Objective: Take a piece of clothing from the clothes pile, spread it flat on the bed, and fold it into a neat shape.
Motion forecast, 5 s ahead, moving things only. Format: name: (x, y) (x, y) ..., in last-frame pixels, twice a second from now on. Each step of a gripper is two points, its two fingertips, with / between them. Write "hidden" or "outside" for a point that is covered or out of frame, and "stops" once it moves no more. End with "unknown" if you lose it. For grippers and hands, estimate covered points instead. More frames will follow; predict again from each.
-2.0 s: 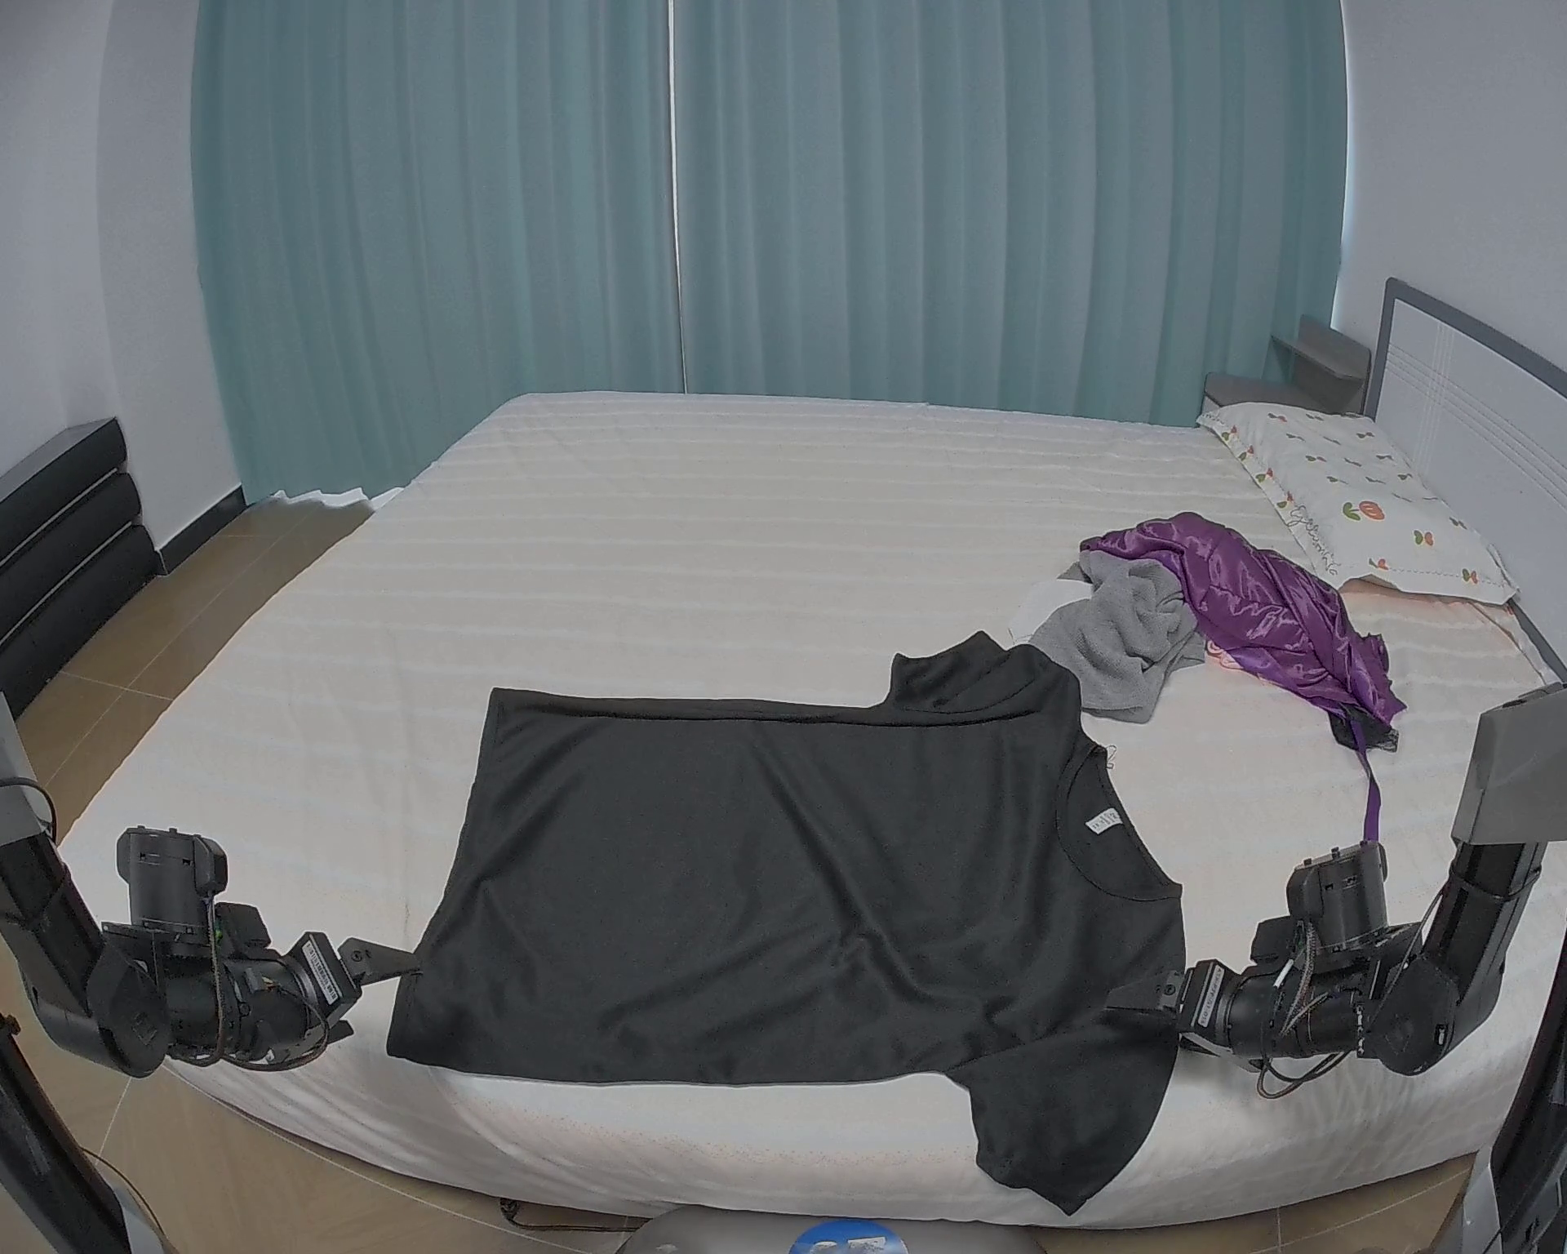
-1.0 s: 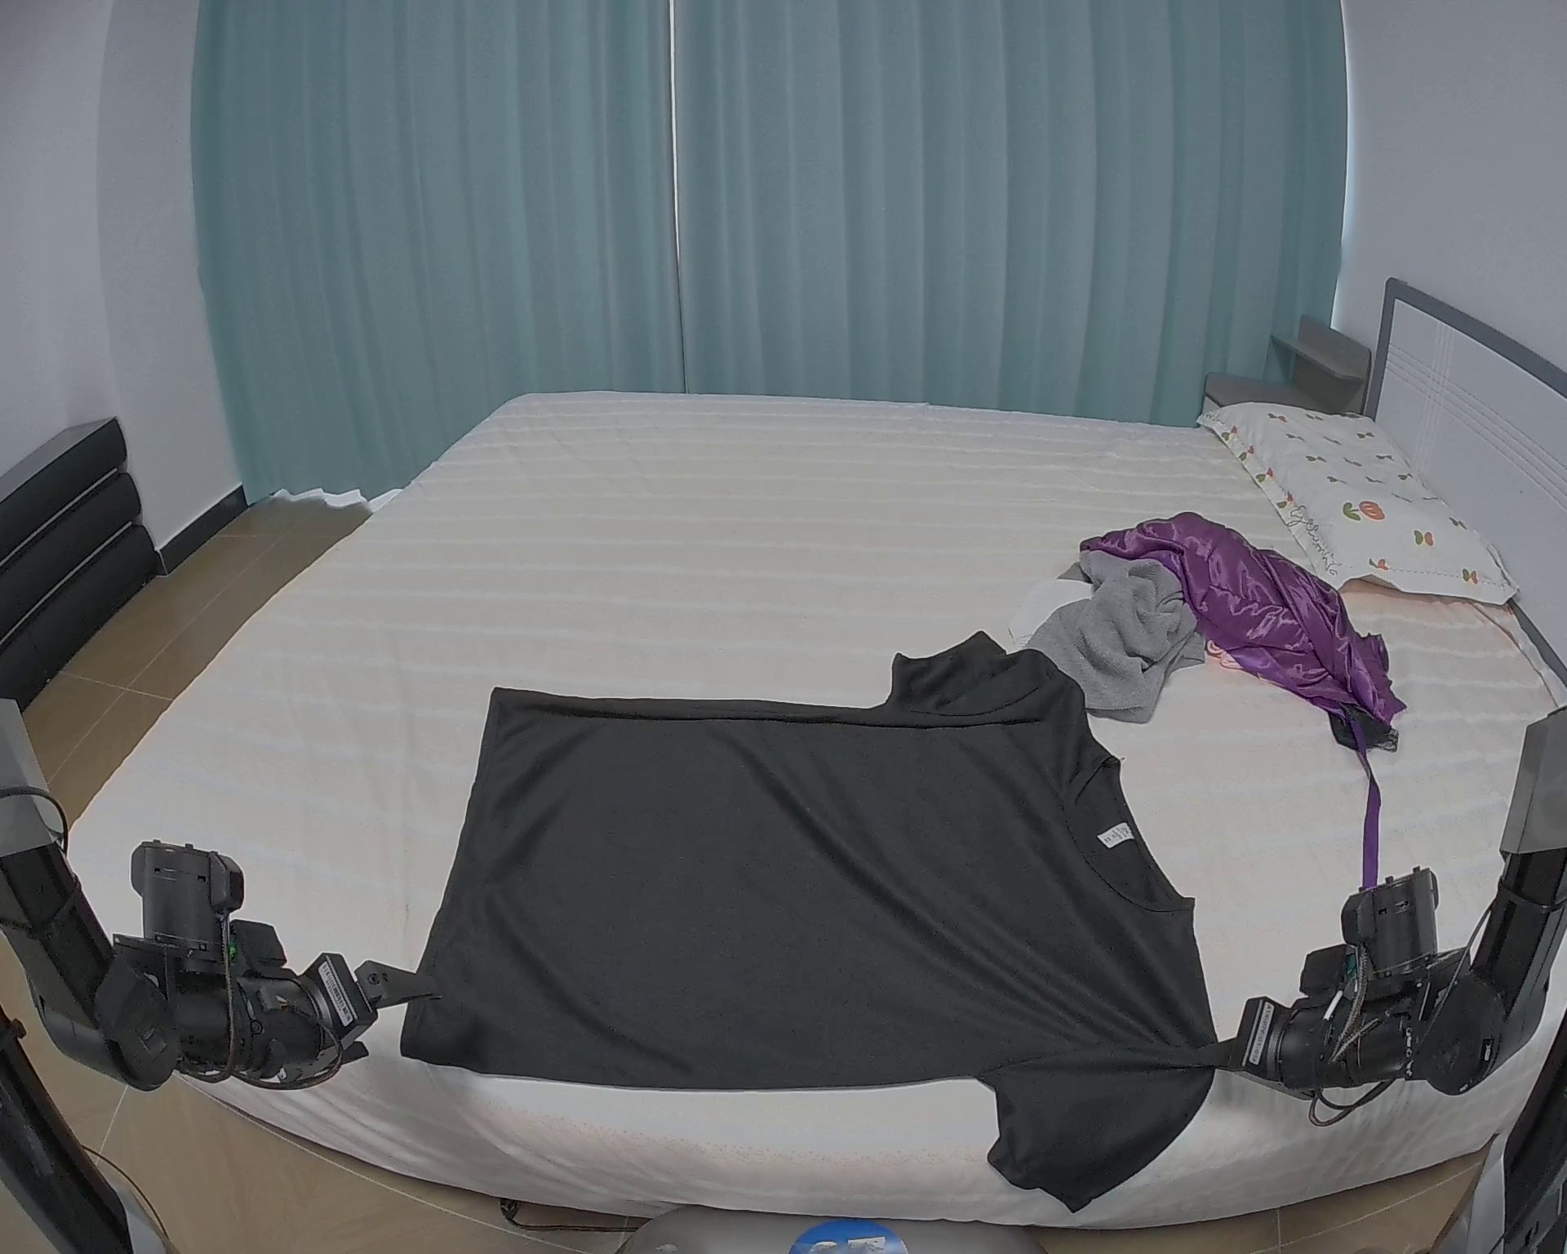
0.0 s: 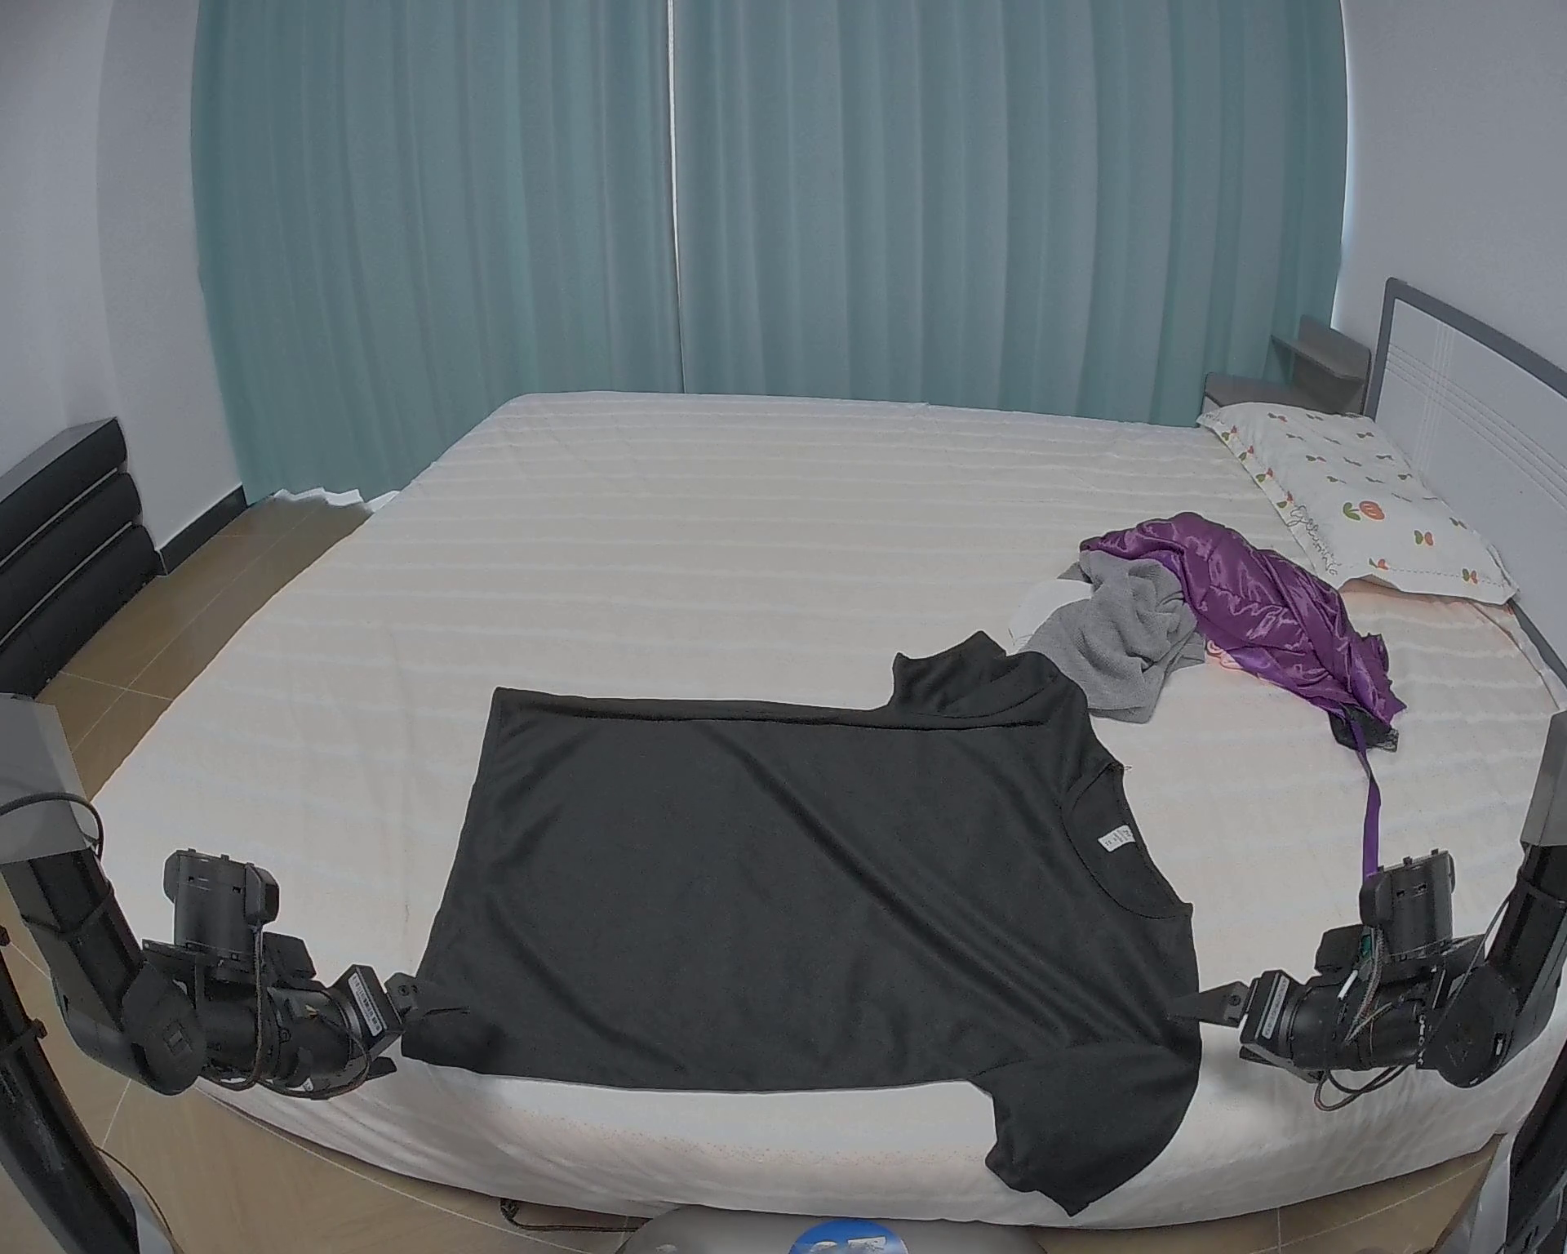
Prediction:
black T-shirt: (832, 901) (842, 904) (874, 916) (872, 943) stops
robot's left gripper: (392, 1061)/(463, 1002) (390, 1047)/(456, 982) (389, 1040)/(455, 975) (387, 1033)/(450, 963) (389, 995)/(449, 920) (414, 845)/(472, 764) (479, 739)/(531, 661) (497, 774)/(545, 698) (497, 750)/(544, 678) (514, 758)/(559, 706) (527, 721)/(530, 717)
robot's right gripper: (1175, 1013)/(1244, 1052) (1193, 953)/(1256, 1004) (1211, 930)/(1275, 982) (1205, 928)/(1270, 980) (1199, 919)/(1257, 980) (1193, 916)/(1248, 981) (1186, 922)/(1241, 987) (1167, 933)/(1223, 998) (1162, 937)/(1217, 1002) (1150, 914)/(1205, 981) (1102, 746)/(1156, 819)

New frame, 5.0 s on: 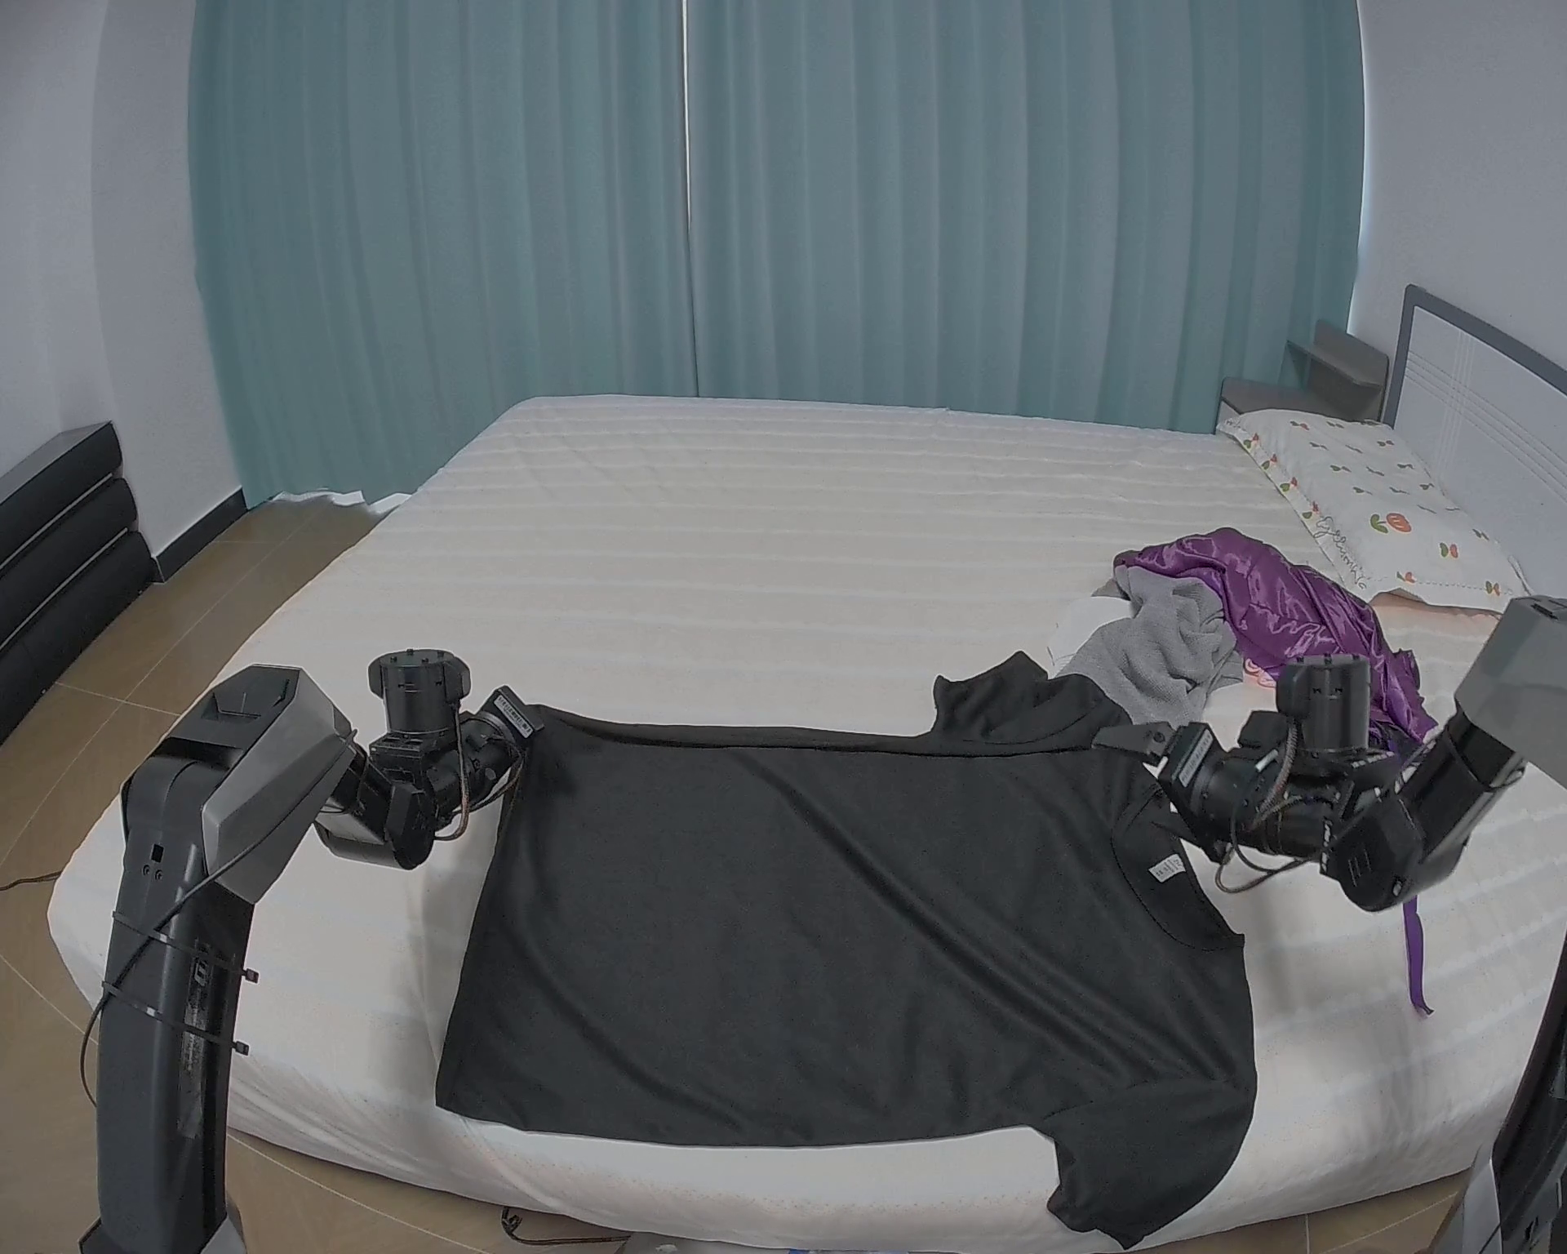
black T-shirt: (872, 943) (872, 940) (872, 940) (868, 927) (865, 914) (866, 919) (867, 923) (867, 923) (867, 923) (866, 908) (862, 885)
robot's left gripper: (527, 721)/(530, 717) (525, 711)/(528, 707) (525, 707)/(528, 703) (519, 694)/(522, 690) (505, 671)/(509, 668) (518, 688)/(521, 685) (514, 703)/(533, 685) (476, 733)/(534, 675) (446, 816)/(511, 748) (428, 995)/(498, 923) (444, 1001)/(505, 917)
robot's right gripper: (1102, 746)/(1156, 819) (1084, 669)/(1144, 728) (1084, 690)/(1136, 730) (1119, 666)/(1122, 669) (1127, 650)/(1131, 653) (1120, 671)/(1123, 674) (1103, 666)/(1136, 691) (1104, 679)/(1166, 728) (1142, 762)/(1201, 823) (1167, 906)/(1216, 975) (1165, 927)/(1214, 997)

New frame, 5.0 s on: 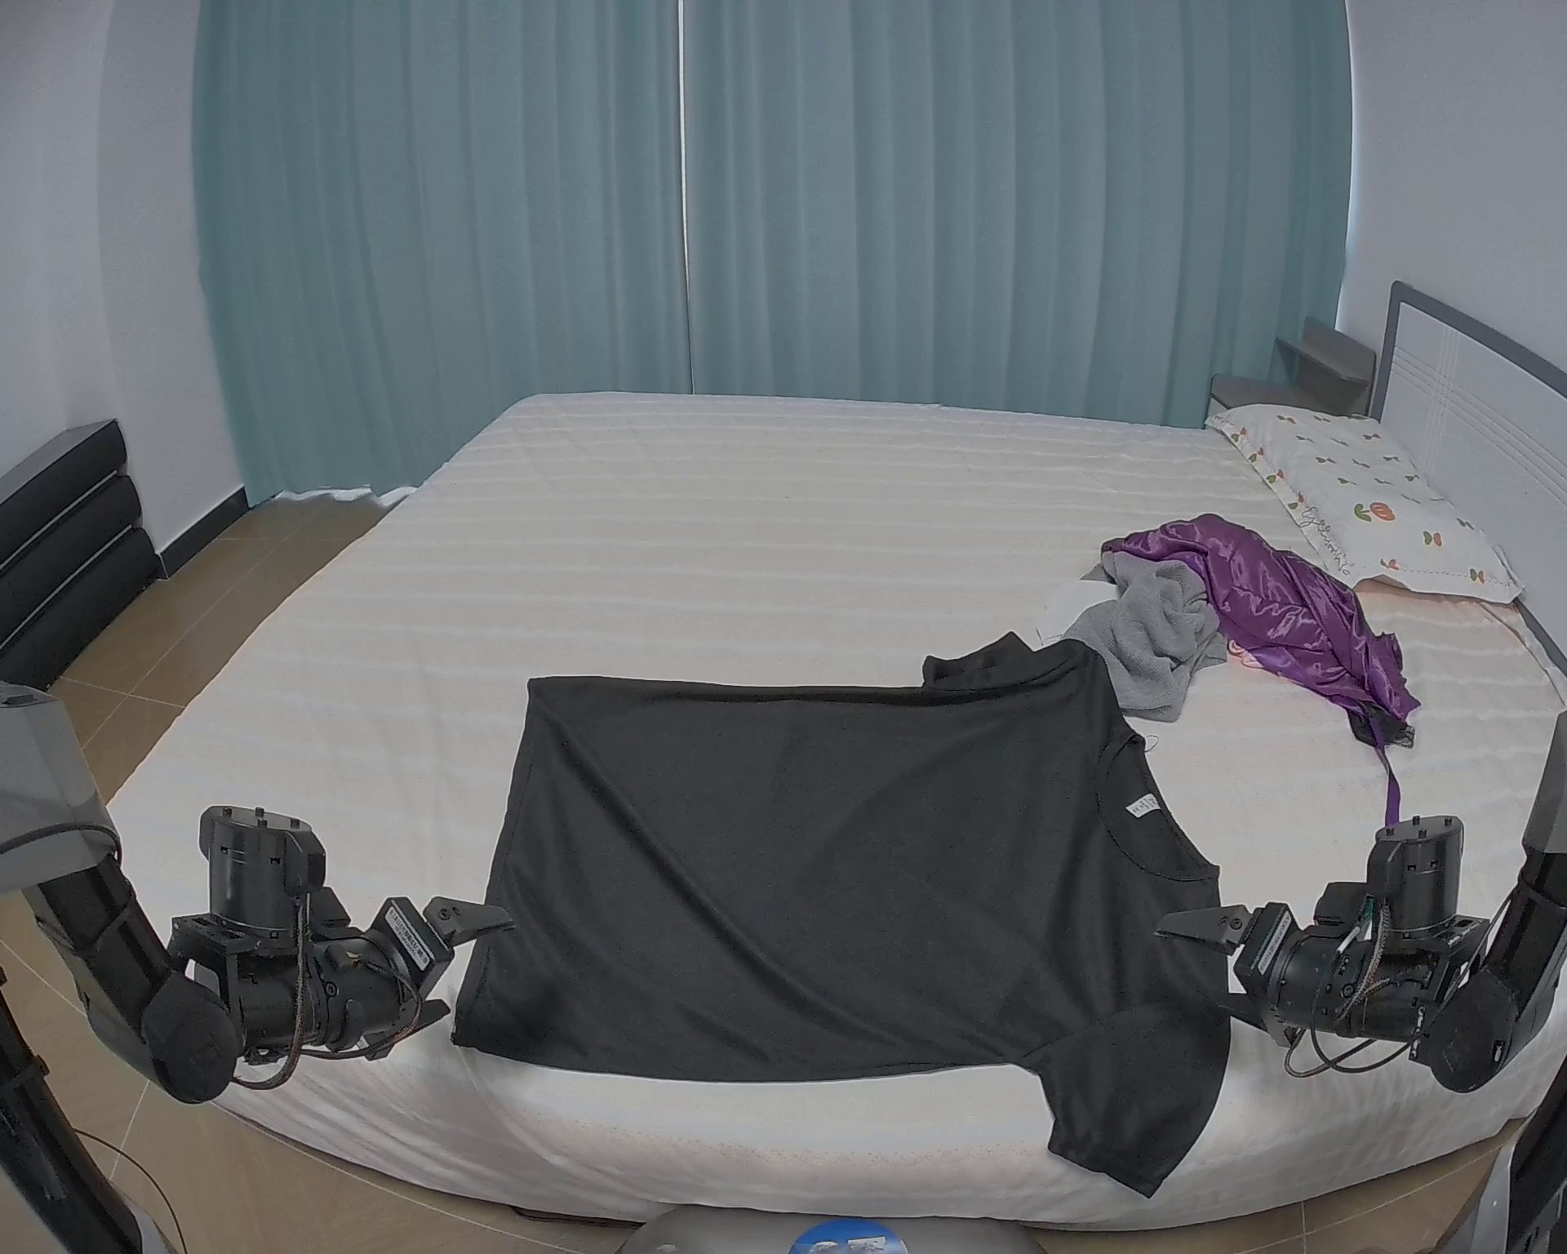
black T-shirt: (864, 884) (833, 892) (818, 896) stops
robot's left gripper: (444, 1001)/(504, 917) (445, 1005)/(506, 921) (428, 1039)/(494, 970) (414, 1071)/(483, 1007) (401, 1066)/(474, 1007) (422, 1038)/(431, 1030) (409, 1039)/(413, 1036) stops
robot's right gripper: (1165, 927)/(1214, 997) (1160, 935)/(1211, 1004) (1156, 945)/(1207, 1012) (1154, 951)/(1206, 1018) (1153, 953)/(1205, 1020) (1155, 952)/(1207, 1019) (1155, 957)/(1208, 1023) (1132, 965)/(1191, 1026) (1148, 972)/(1164, 987) (1148, 946)/(1151, 950) (1134, 935)/(1194, 989)

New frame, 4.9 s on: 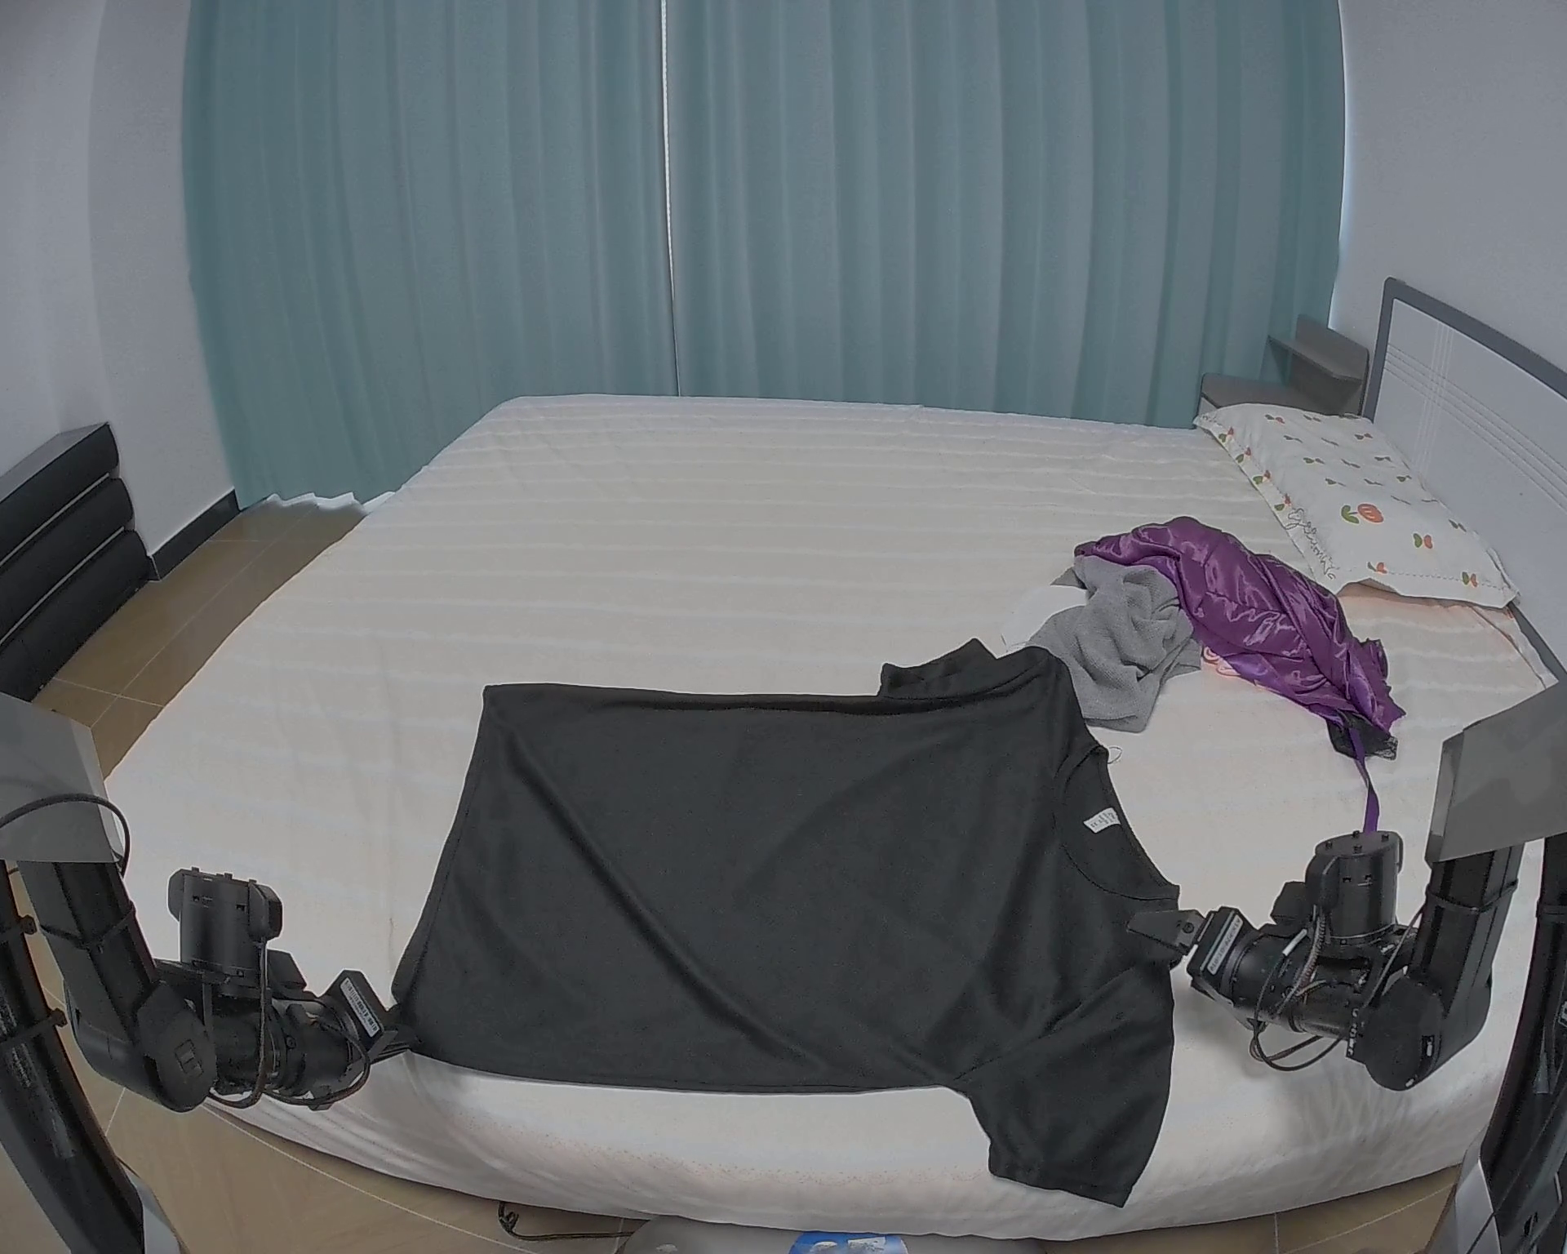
black T-shirt: (813, 894) (813, 894) (813, 894) (813, 894) (813, 894) (815, 894) (821, 912) (819, 938) (814, 963) (807, 983) (809, 951)
robot's left gripper: (409, 1038)/(412, 1035) (409, 1040)/(413, 1036) (409, 1040)/(413, 1036) (409, 1040)/(413, 1036) (409, 1040)/(413, 1036) (406, 1042)/(409, 1038) (389, 1060)/(392, 1057) (371, 1103)/(375, 1100) (349, 1129)/(354, 1127) (335, 1168)/(340, 1167) (328, 1077)/(333, 1075)
robot's right gripper: (1134, 924)/(1194, 980) (1111, 1019)/(1176, 1047) (1094, 1042)/(1163, 1073) (1088, 1051)/(1159, 1079) (1137, 1069)/(1142, 1071) (1158, 1084)/(1162, 1085) (1187, 1108)/(1191, 1109) (1204, 1126)/(1209, 1126) (1214, 1144)/(1218, 1145) (1226, 1157)/(1231, 1156) (1227, 1076)/(1231, 1077)

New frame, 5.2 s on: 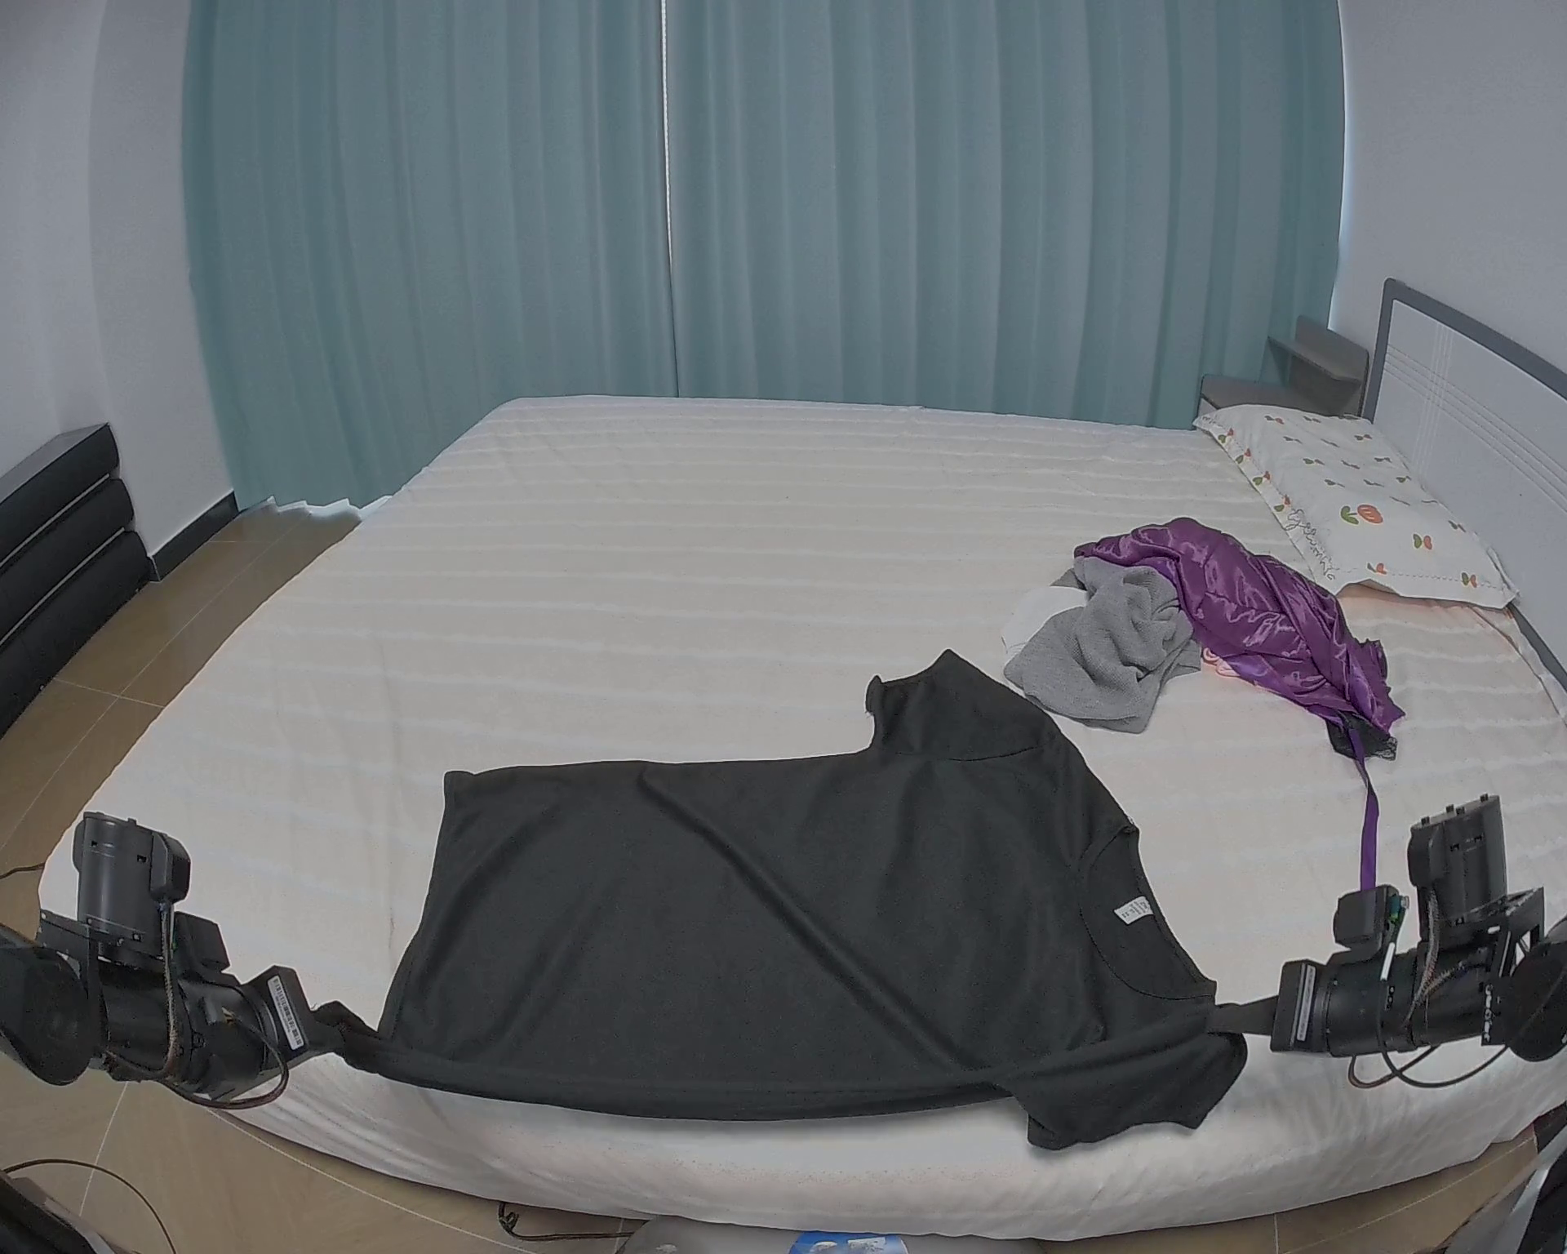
robot's left gripper: (332, 1042)/(337, 1040) (358, 997)/(363, 994) (384, 986)/(389, 983) (381, 994)/(436, 951) (377, 1005)/(445, 927) (383, 1034)/(443, 948) (382, 1035)/(442, 948) (382, 1038)/(443, 952) (384, 1040)/(445, 955) (392, 1014)/(446, 923) (401, 971)/(454, 881)
robot's right gripper: (1215, 1024)/(1219, 1025) (1187, 946)/(1191, 947) (1150, 926)/(1154, 927) (1106, 908)/(1143, 922) (1089, 921)/(1161, 958) (1077, 937)/(1146, 973) (1115, 956)/(1118, 958) (1131, 948)/(1134, 950) (1138, 947)/(1142, 950) (1107, 918)/(1171, 961) (1115, 894)/(1176, 943)

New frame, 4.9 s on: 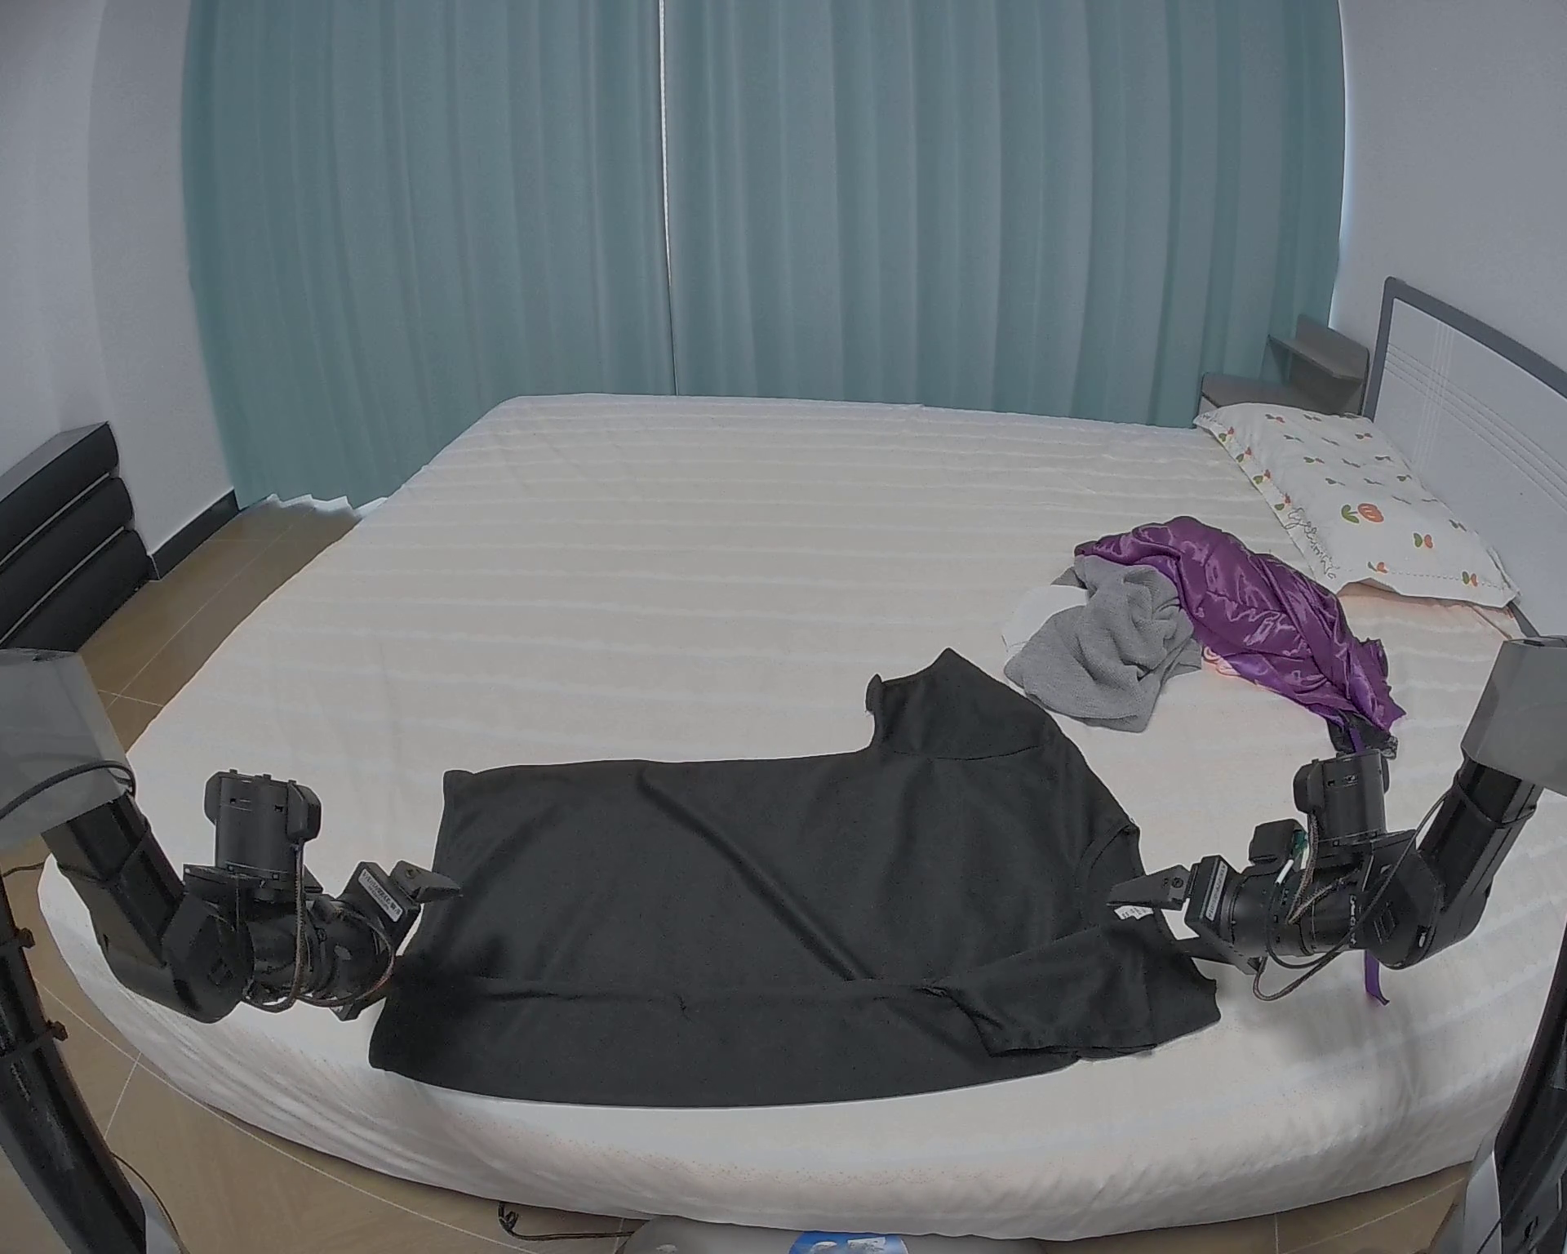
robot's left gripper: (398, 977)/(454, 890) (398, 976)/(444, 882) (386, 951)/(441, 870) (398, 961)/(467, 904) (397, 962)/(450, 920) (400, 954)/(404, 950) (402, 957)/(407, 953) (403, 960)/(408, 956) (403, 962)/(407, 959) (400, 957)/(405, 954) (390, 938)/(394, 934)
robot's right gripper: (1114, 899)/(1176, 946) (1119, 886)/(1180, 936) (1119, 856)/(1178, 906) (1099, 855)/(1158, 897) (1096, 865)/(1157, 907) (1089, 867)/(1150, 904) (1089, 894)/(1152, 923) (1097, 927)/(1153, 947) (1131, 933)/(1134, 934) (1153, 906)/(1156, 908) (1162, 879)/(1165, 881)

